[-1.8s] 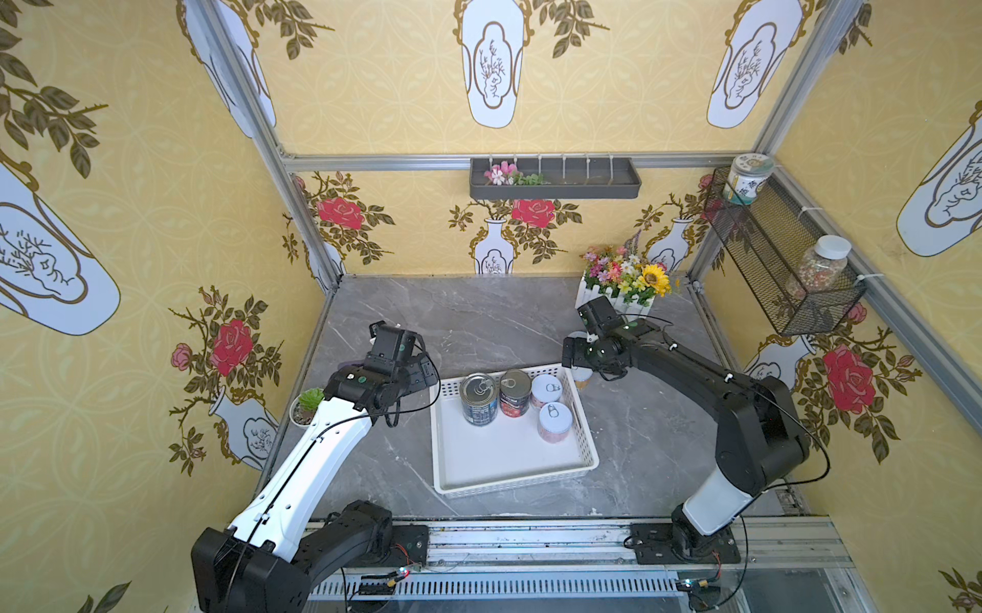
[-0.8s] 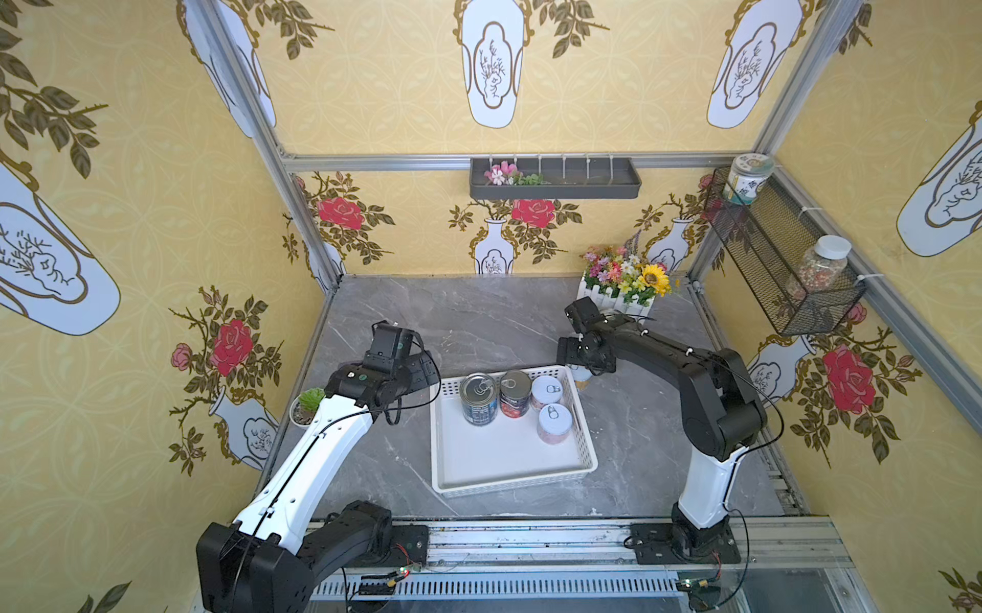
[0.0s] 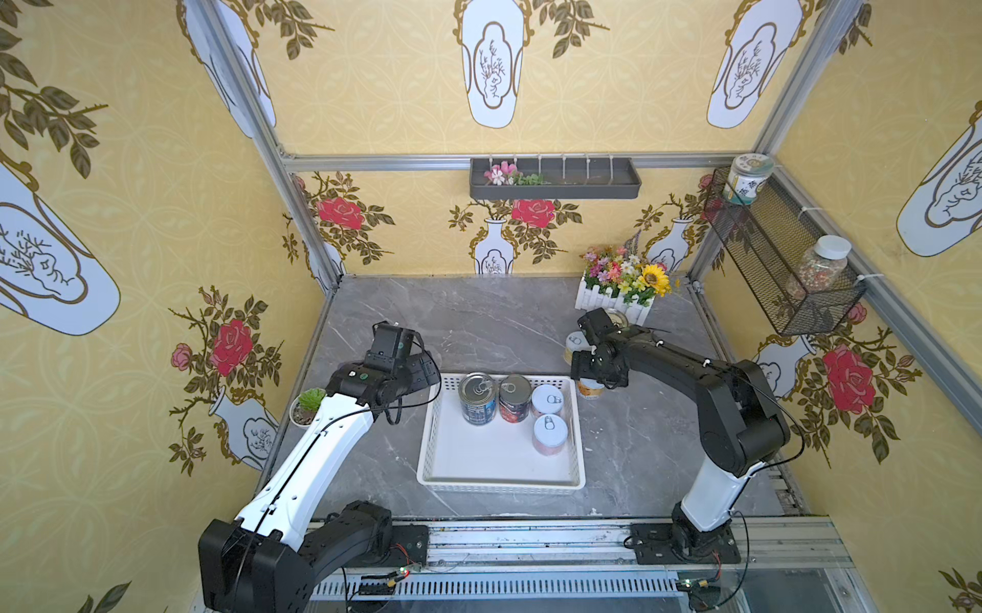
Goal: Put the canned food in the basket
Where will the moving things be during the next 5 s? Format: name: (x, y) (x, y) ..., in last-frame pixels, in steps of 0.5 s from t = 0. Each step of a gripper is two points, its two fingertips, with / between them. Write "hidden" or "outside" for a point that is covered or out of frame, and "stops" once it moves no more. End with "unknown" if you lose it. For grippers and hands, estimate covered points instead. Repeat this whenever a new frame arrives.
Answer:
small orange can: (589, 383) (593, 384) (594, 377) hidden hidden hidden hidden hidden (554, 466) stops
robot's left gripper: (390, 383)/(430, 368) (389, 383)/(430, 368) (389, 382)/(429, 367) (388, 382)/(428, 366) (387, 382)/(427, 366) (387, 382)/(427, 366) (387, 382)/(428, 366) (387, 382)/(428, 366) (387, 382)/(428, 366) (386, 382)/(427, 366) (369, 385)/(408, 364)
robot's right gripper: (576, 375)/(609, 379) (580, 376)/(610, 379) (579, 364)/(610, 367) (559, 401)/(592, 394) (537, 450)/(569, 433) (540, 467)/(571, 448) (533, 476)/(562, 456) (536, 471)/(568, 451) (530, 464)/(565, 441) (535, 430)/(576, 411) (583, 356)/(622, 364)

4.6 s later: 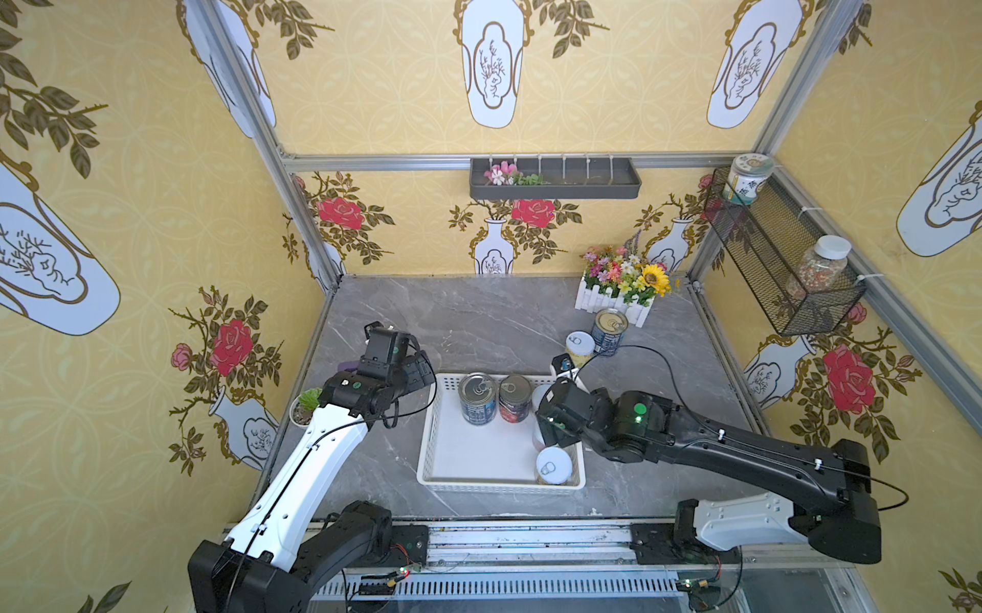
small green can: hidden hidden hidden hidden (392, 372) (388, 371) (383, 371) (384, 364) (413, 367) (467, 415) (503, 439)
robot's left gripper: (385, 383)/(426, 366) (364, 387)/(403, 364) (371, 368)/(409, 348) (380, 380)/(414, 361) (371, 377)/(404, 356) (368, 378)/(400, 358) (369, 376)/(394, 361) (367, 363)/(395, 347) (392, 367)/(426, 353) (456, 415)/(493, 409) (480, 435)/(515, 431)
robot's right gripper: (543, 416)/(585, 401) (585, 350)/(623, 360) (583, 351)/(620, 362) (578, 353)/(614, 363) (572, 357)/(608, 366) stops

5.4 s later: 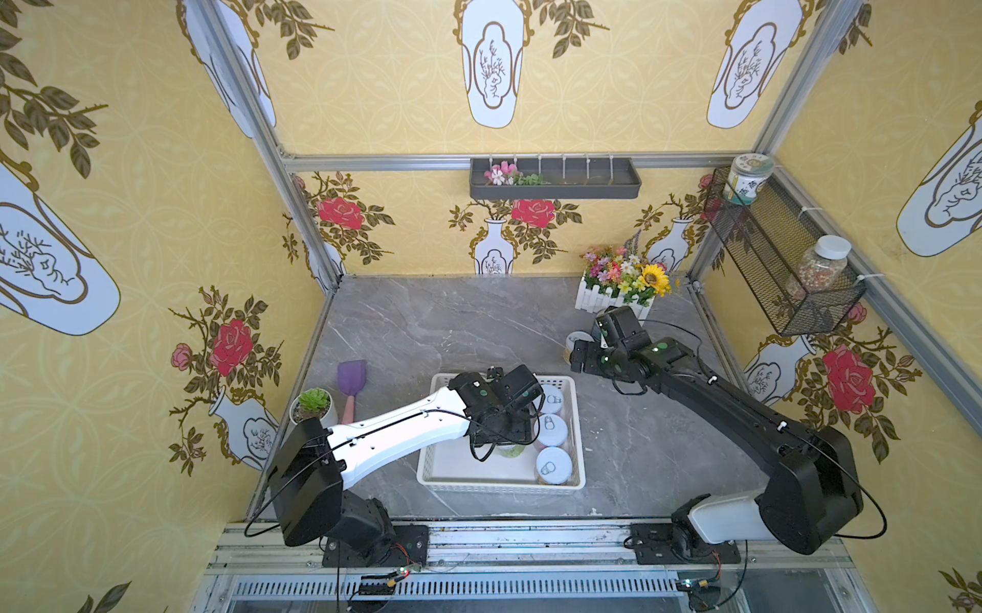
robot's left gripper: (489, 437)/(523, 434) (493, 431)/(525, 431) (493, 428)/(525, 429) (493, 428)/(525, 429) (500, 411)/(542, 410) (464, 384)/(510, 374) (386, 395)/(427, 377) (357, 386)/(395, 361) stops
robot's right gripper: (571, 358)/(607, 365) (571, 358)/(607, 365) (571, 358)/(607, 365) (569, 360)/(606, 367) (569, 361)/(606, 367) (571, 360)/(608, 367) (577, 345)/(614, 353) (573, 337)/(608, 345) (564, 345)/(599, 350) stops

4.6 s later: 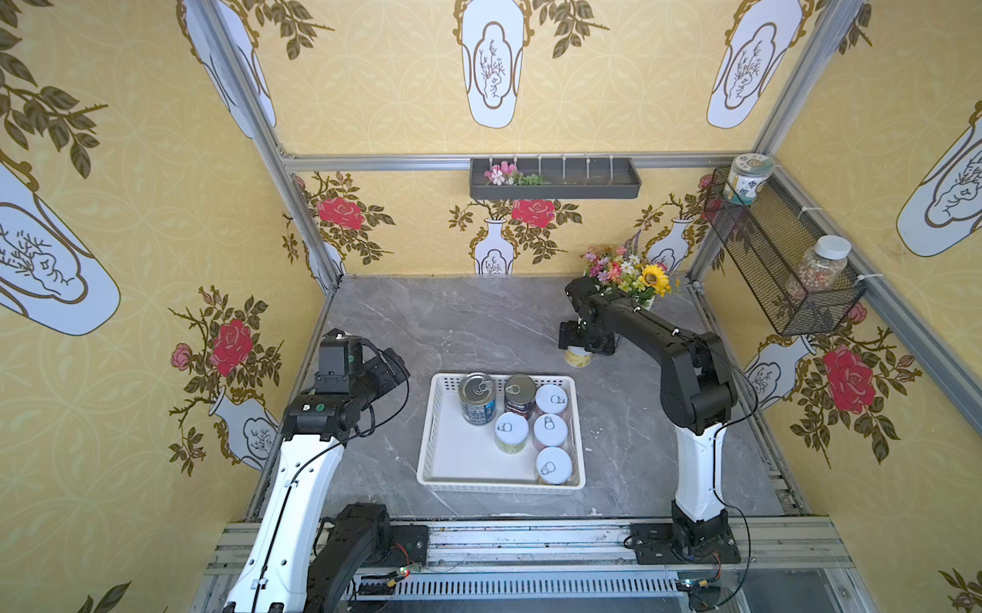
robot's right gripper: (566, 346)/(598, 350) (568, 345)/(595, 347) (567, 339)/(596, 340) (559, 341)/(591, 340) (523, 370)/(557, 360) (491, 443)/(523, 421) (509, 471)/(537, 447) (504, 479)/(531, 455) (501, 478)/(529, 457) (498, 476)/(526, 456) (498, 473)/(532, 450)

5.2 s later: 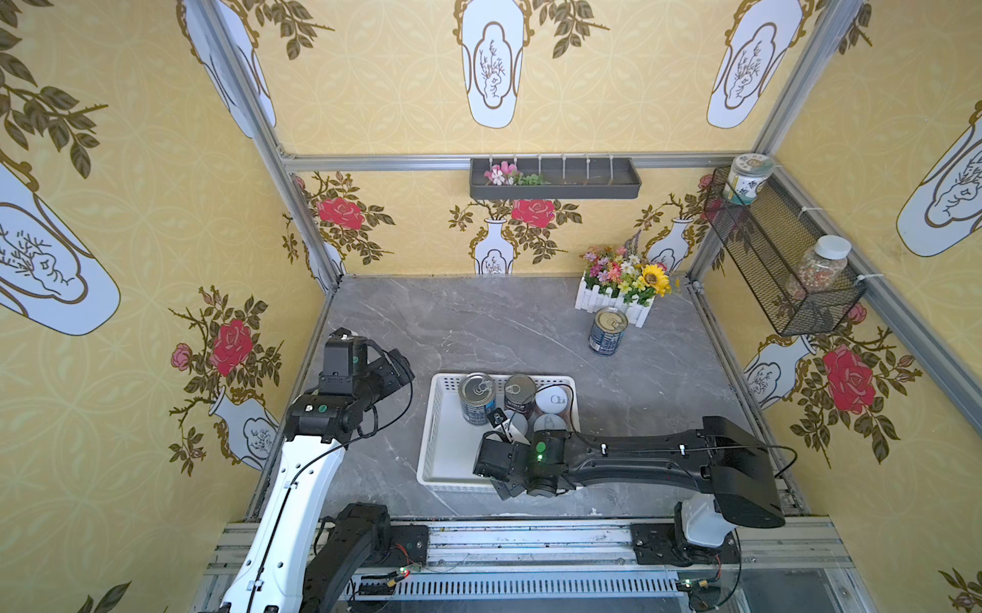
robot's right gripper: (500, 474)/(536, 449) (512, 425)/(555, 403) (580, 347)/(623, 350) (594, 320)/(631, 330) (596, 318)/(631, 327) (597, 319)/(631, 330) (593, 319)/(626, 329) (593, 316)/(627, 324) (593, 320)/(623, 326) (589, 320)/(622, 323) (580, 318)/(616, 320)

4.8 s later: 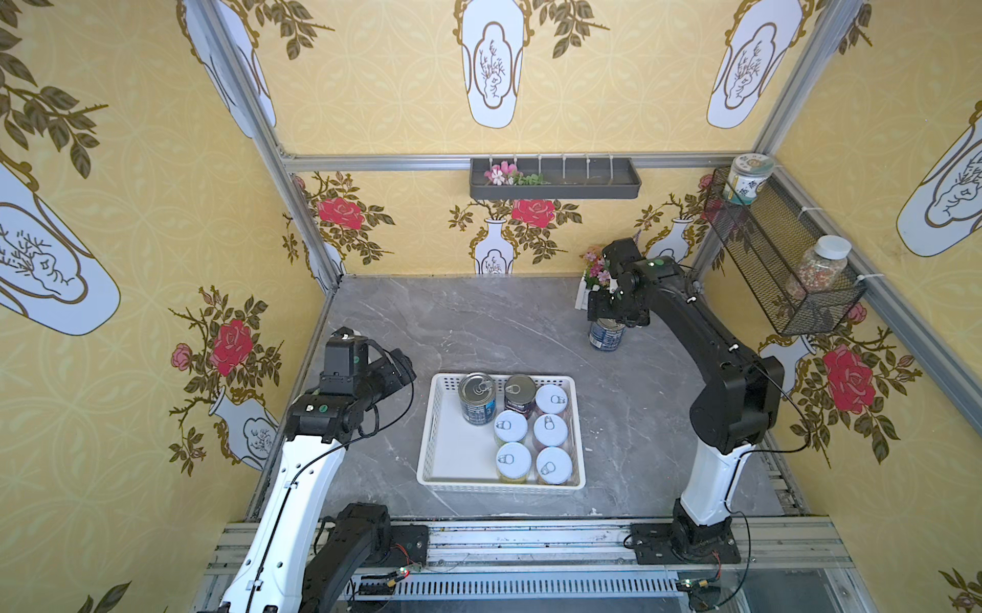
tall dark blue can: (608, 328) (569, 343) (522, 392) (490, 424) (478, 438) (476, 441) (475, 436) (474, 428) stops
robot's left gripper: (372, 384)/(409, 361) (374, 384)/(411, 362) (377, 384)/(414, 362) (375, 383)/(413, 362) (376, 383)/(413, 362) (376, 383)/(413, 362) (376, 383)/(414, 362) (377, 383)/(414, 362) (375, 383)/(413, 362) (340, 378)/(377, 350) (356, 407)/(387, 379)
robot's right gripper: (591, 316)/(627, 319) (555, 333)/(593, 329) (506, 389)/(544, 371) (470, 430)/(506, 407) (455, 442)/(489, 419) (457, 449)/(489, 425) (452, 434)/(485, 413) (453, 425)/(486, 406) (461, 409)/(500, 387) (568, 373)/(614, 363) (628, 373)/(673, 373)

